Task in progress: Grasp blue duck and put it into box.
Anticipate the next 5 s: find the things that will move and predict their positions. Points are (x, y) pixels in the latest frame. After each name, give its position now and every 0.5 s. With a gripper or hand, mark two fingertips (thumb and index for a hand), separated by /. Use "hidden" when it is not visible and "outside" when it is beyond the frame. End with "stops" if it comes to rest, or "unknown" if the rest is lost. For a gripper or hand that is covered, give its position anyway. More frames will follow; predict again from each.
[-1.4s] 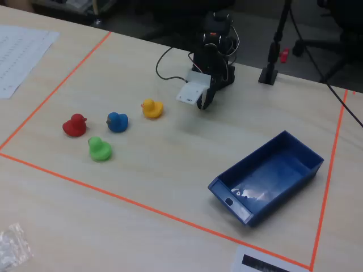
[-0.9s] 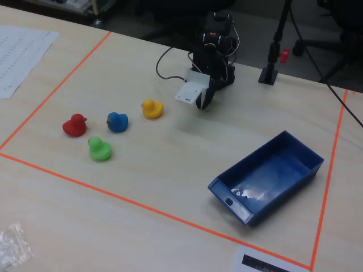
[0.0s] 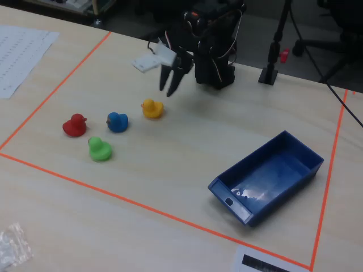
blue rubber duck: (117, 122) (117, 122) (117, 122) (117, 122) (117, 122) (121, 117) (195, 111) (259, 145) (287, 162) (292, 164) (292, 164)
human hand on the left: outside outside outside outside outside outside (50, 8)/(40, 11) (53, 19)/(53, 28) (56, 22)/(50, 35) (73, 27)/(62, 41) (79, 30)/(69, 44)
human hand on the right: outside outside outside outside outside outside outside outside (165, 19)/(172, 24) (170, 21)/(176, 27) (158, 18)/(165, 23)
gripper: (160, 92)/(164, 96) (94, 69)/(97, 80) (104, 98)/(109, 111) (104, 110)/(108, 122) (107, 116)/(111, 127) (113, 118)/(114, 120) (177, 110)/(179, 112) (269, 147)/(273, 148) (245, 158)/(271, 168) (199, 114)/(199, 114) (199, 112)/(199, 112)

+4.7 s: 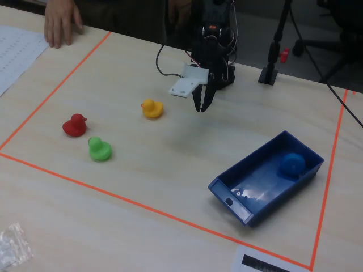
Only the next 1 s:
human hand on the right: (172, 22)/(178, 29) (148, 15)/(156, 20) (140, 10)/(149, 16)

